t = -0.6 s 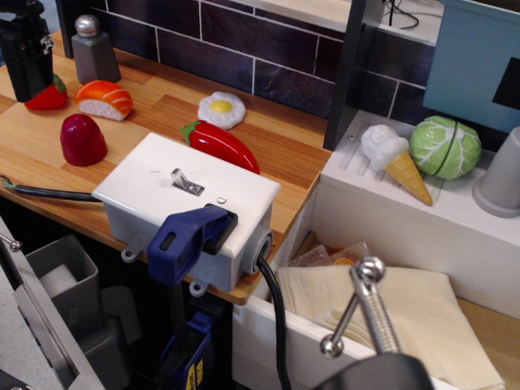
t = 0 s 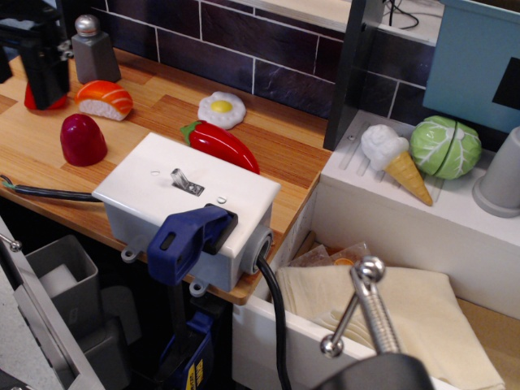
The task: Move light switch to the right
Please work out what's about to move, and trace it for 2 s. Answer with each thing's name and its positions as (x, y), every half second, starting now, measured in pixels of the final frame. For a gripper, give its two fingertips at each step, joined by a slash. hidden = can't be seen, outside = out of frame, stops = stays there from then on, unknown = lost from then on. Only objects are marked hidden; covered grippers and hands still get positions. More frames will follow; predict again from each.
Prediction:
black robot gripper: (0, 82)/(44, 108) (53, 119)/(110, 131) (119, 148)/(178, 157) (167, 176)/(228, 187) (171, 181)/(232, 194)

